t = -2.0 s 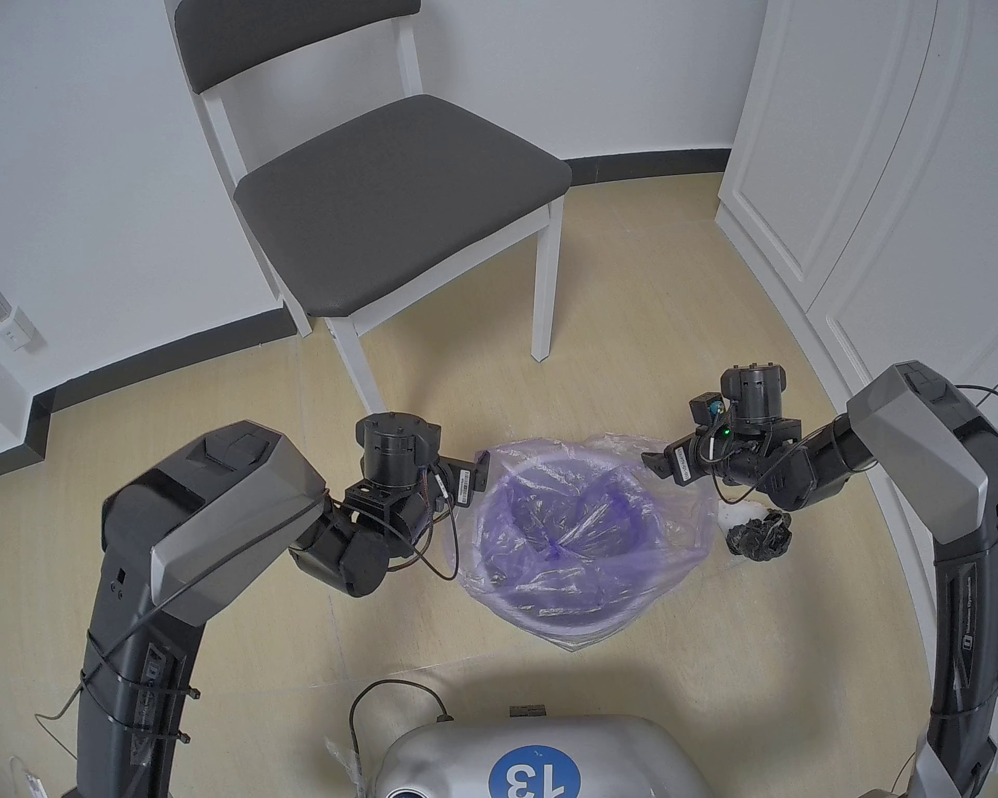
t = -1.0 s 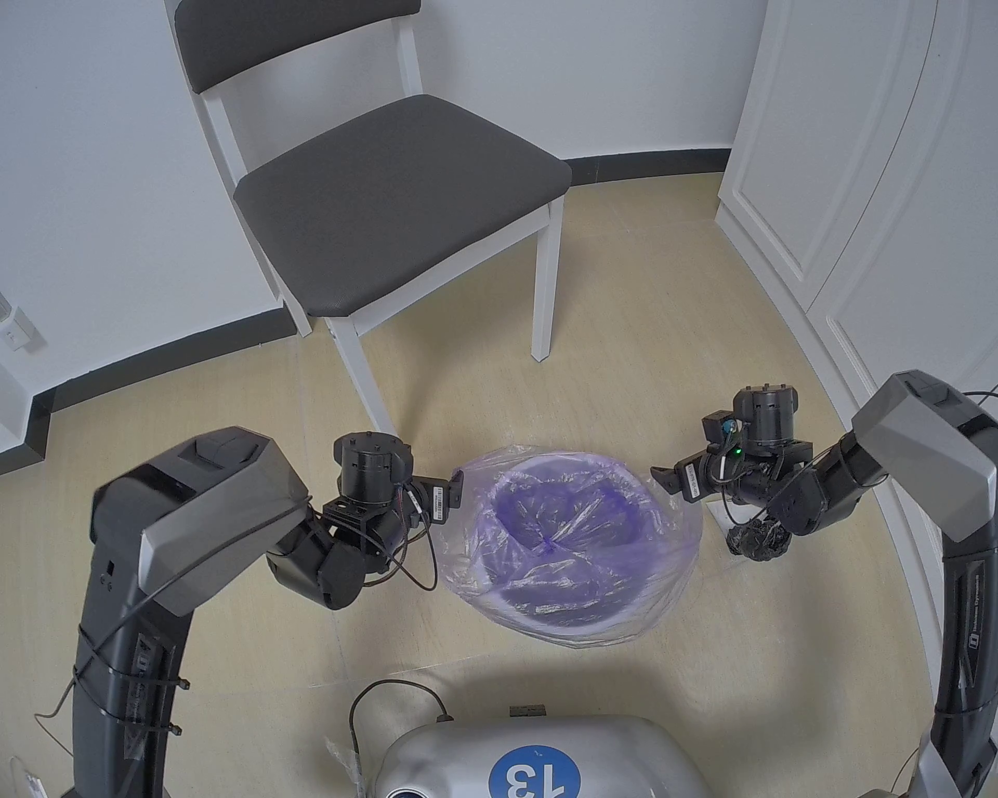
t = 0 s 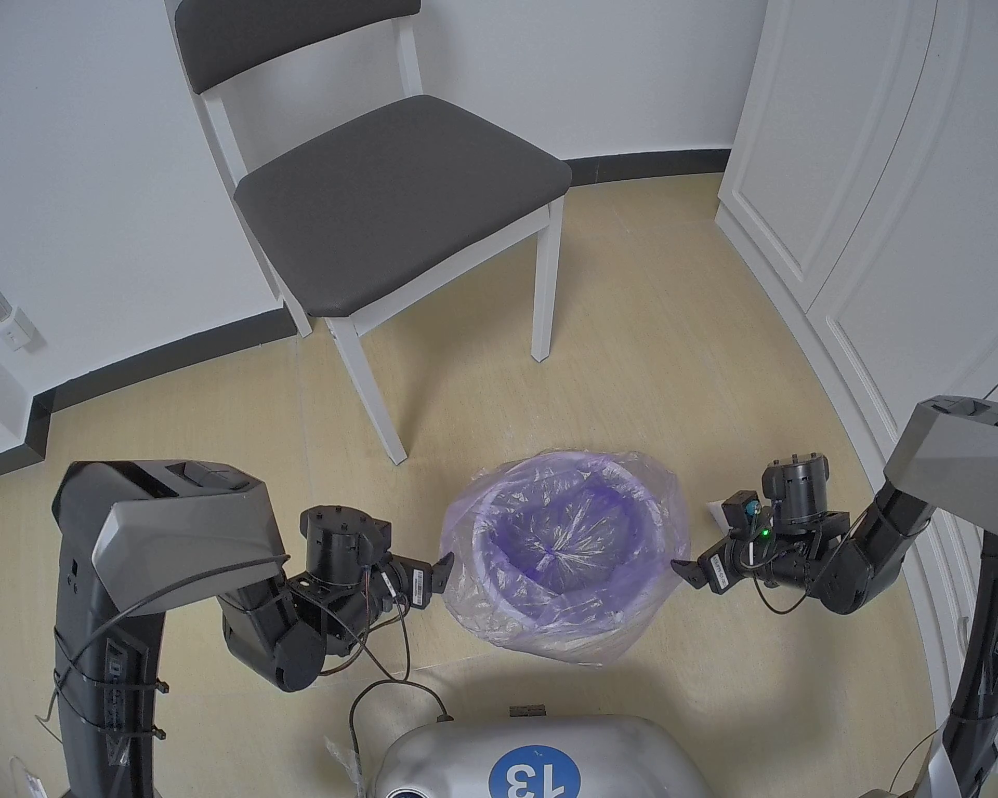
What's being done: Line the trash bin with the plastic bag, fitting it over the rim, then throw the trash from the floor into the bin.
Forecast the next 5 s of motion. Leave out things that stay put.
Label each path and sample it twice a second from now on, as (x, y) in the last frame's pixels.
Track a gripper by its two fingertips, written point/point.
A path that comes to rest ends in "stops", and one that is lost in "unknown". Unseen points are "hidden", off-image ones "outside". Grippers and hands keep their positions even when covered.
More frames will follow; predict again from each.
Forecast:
robot's left gripper: (381, 548)/(451, 567) (395, 561)/(461, 579) (391, 554)/(455, 569) (371, 540)/(441, 558) (406, 503)/(481, 525) (456, 496)/(528, 523) (453, 472)/(523, 496) (423, 446)/(496, 461) (413, 445)/(485, 457) (404, 473)/(473, 476) (412, 486)/(477, 483)
robot's right gripper: (674, 567)/(730, 528) (651, 571)/(705, 536) (654, 566)/(706, 534) (683, 553)/(737, 517) (682, 520)/(739, 487) (679, 508)/(737, 477) (677, 499)/(735, 470) (677, 498)/(734, 469) (665, 507)/(720, 479) (657, 528)/(712, 502) (653, 535)/(707, 510)

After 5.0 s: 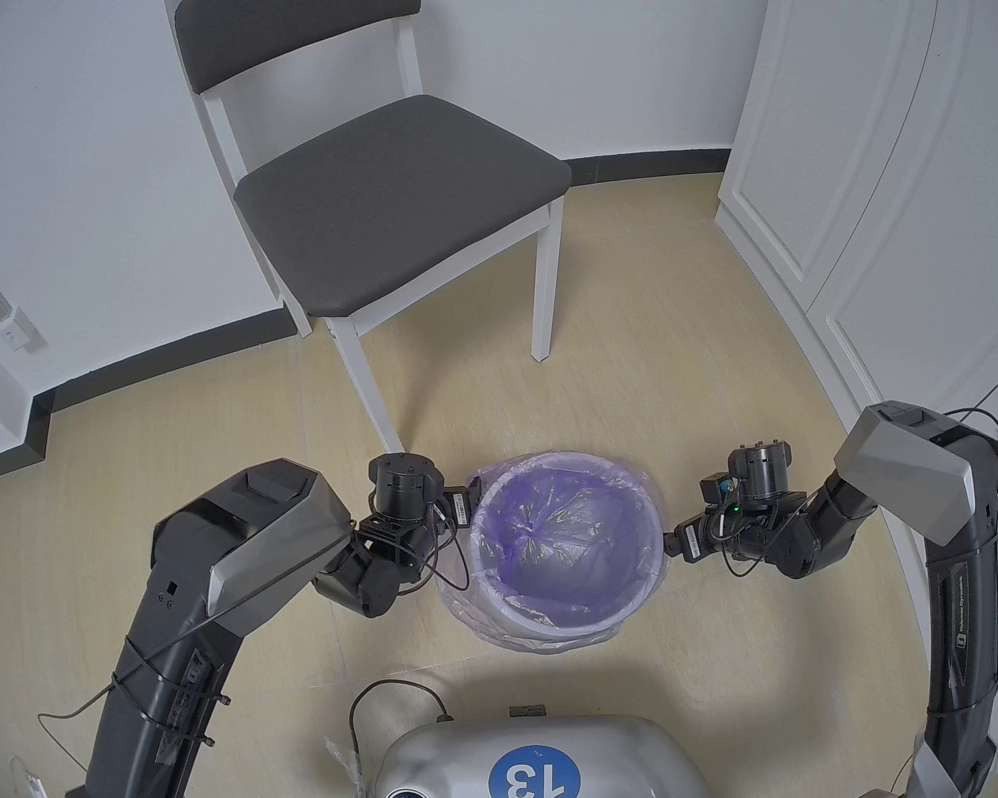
robot's left gripper: (412, 486)/(477, 483) (403, 482)/(469, 474) (390, 481)/(457, 472) (388, 518)/(450, 512) (390, 527)/(450, 521) (343, 513)/(410, 511) (302, 474)/(379, 479) (267, 484)/(354, 500) (268, 468)/(356, 490) (270, 473)/(359, 510) (288, 497)/(375, 535)
robot's right gripper: (653, 535)/(707, 510) (650, 544)/(704, 518) (650, 551)/(704, 526) (651, 556)/(704, 531) (655, 552)/(708, 526) (684, 544)/(741, 516) (757, 497)/(820, 469) (850, 532)/(915, 502) (798, 549)/(861, 531) (747, 549)/(804, 542) (742, 524)/(795, 523)

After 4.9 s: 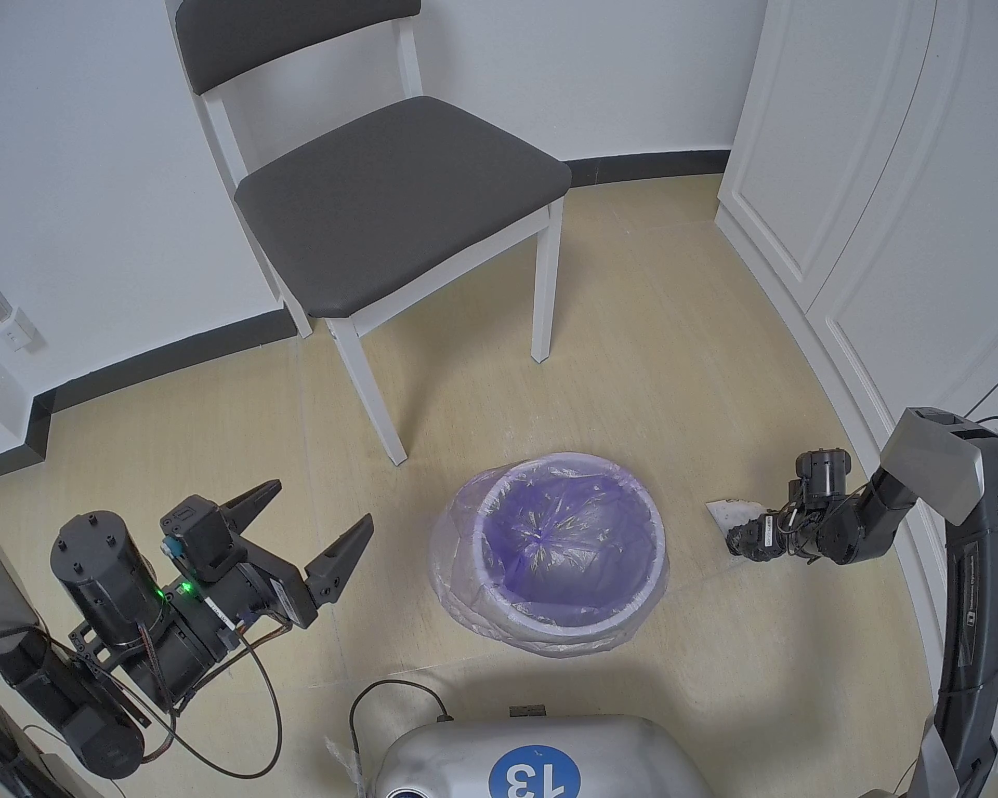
crumpled black plastic: (759, 536) (759, 536) (759, 541) (764, 525) (750, 419) (696, 420) (649, 500) (608, 530) (596, 561) (584, 553) (584, 556)
white tissue: (738, 519) (738, 519) (731, 522) (733, 511) (710, 392) (640, 393) (585, 479) (547, 513) (550, 553) (539, 545) (537, 550)
robot's left gripper: (284, 492)/(372, 531) (295, 507)/(382, 546) (298, 512)/(384, 551) (289, 511)/(374, 546) (262, 503)/(348, 530) (169, 474)/(262, 499) (141, 462)/(232, 485) (88, 424)/(173, 431) (77, 419)/(161, 423) stops
robot's right gripper: (746, 526)/(799, 523) (749, 527)/(783, 527) (769, 534)/(772, 534) (770, 509)/(772, 509) (758, 396)/(761, 396) (702, 408)/(705, 408) (646, 506)/(649, 504) (598, 530)/(601, 528) (593, 557)/(596, 555) (575, 543)/(578, 542) (572, 550)/(575, 548)

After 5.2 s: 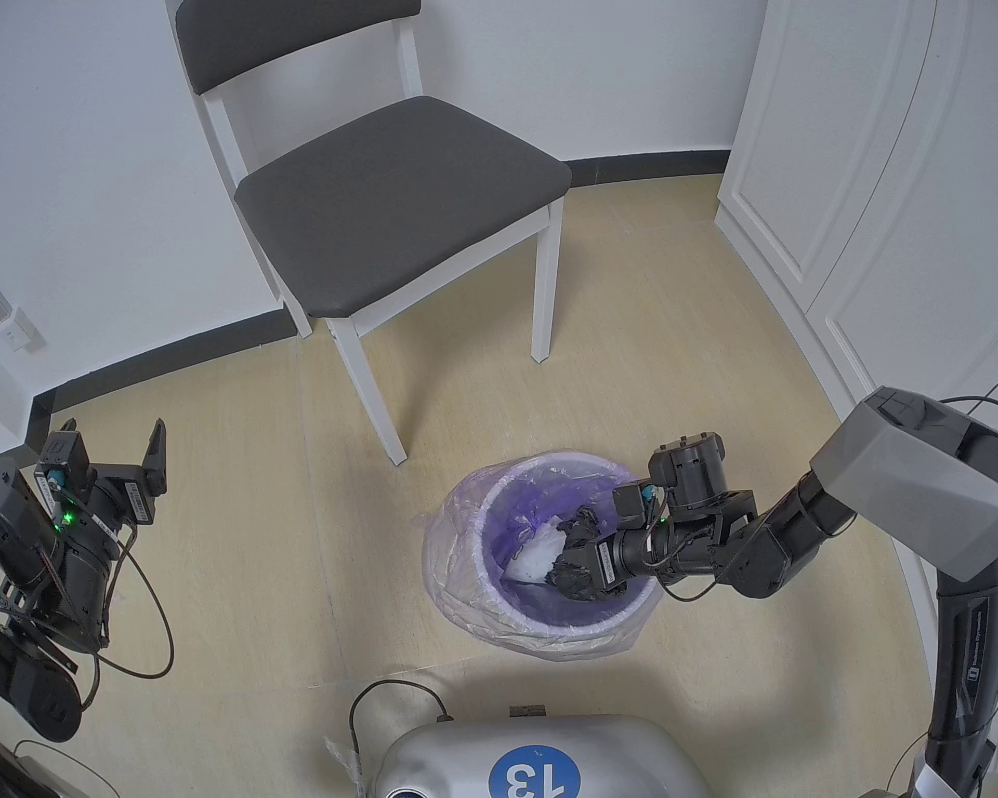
robot's left gripper: (77, 425)/(161, 430) (76, 430)/(160, 436) (88, 419)/(175, 426) (221, 453)/(312, 477) (351, 485)/(424, 503) (379, 524)/(439, 540) (410, 526)/(462, 543) (417, 517)/(468, 531) (415, 516)/(467, 533) (366, 500)/(427, 521) (242, 404)/(319, 423)
robot's right gripper: (560, 556)/(585, 545) (544, 563)/(602, 536) (592, 516)/(649, 490) (708, 473)/(763, 459) (822, 480)/(872, 475) (847, 472)/(898, 466) (845, 452)/(896, 444) (817, 397)/(869, 388) (790, 404)/(843, 390) (811, 448)/(863, 430) (900, 432)/(947, 422)

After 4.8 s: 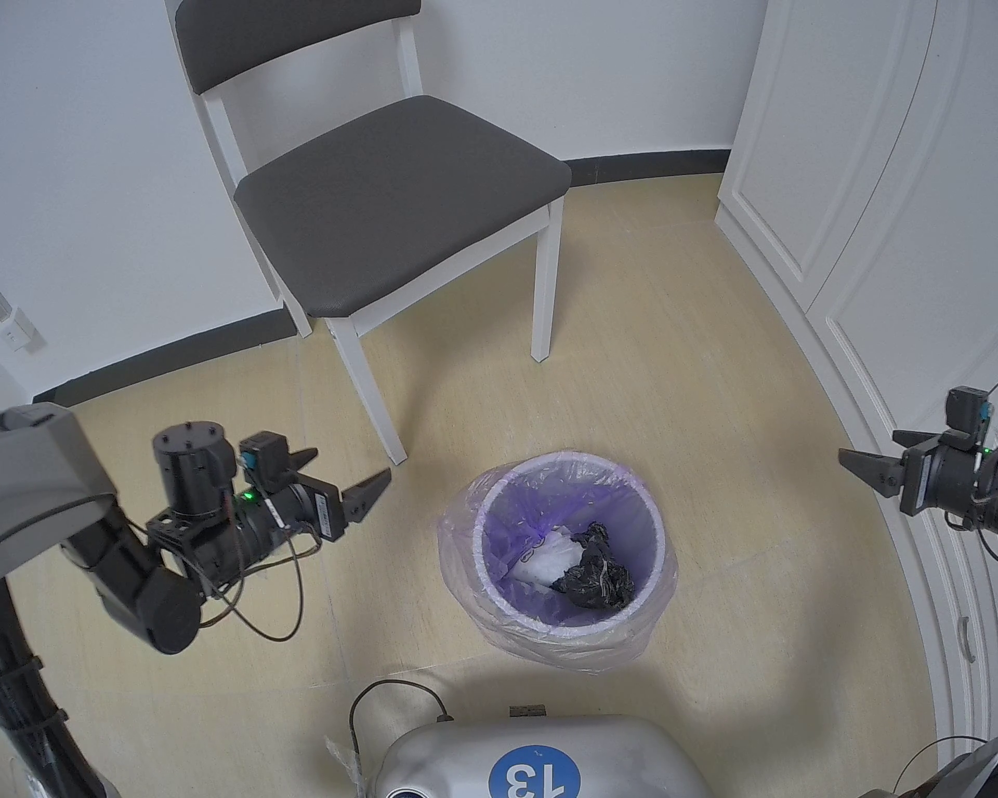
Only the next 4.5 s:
robot's left gripper: (307, 445)/(379, 468) (144, 399)/(217, 412) outside/(21, 423) outside outside outside (27, 646)/(92, 684) (52, 668)/(126, 708) (52, 669)/(123, 705) unknown
robot's right gripper: (854, 451)/(905, 436) (979, 416)/outside outside outside outside outside (955, 655)/outside (940, 671)/(996, 626) (946, 664)/(997, 633) unknown

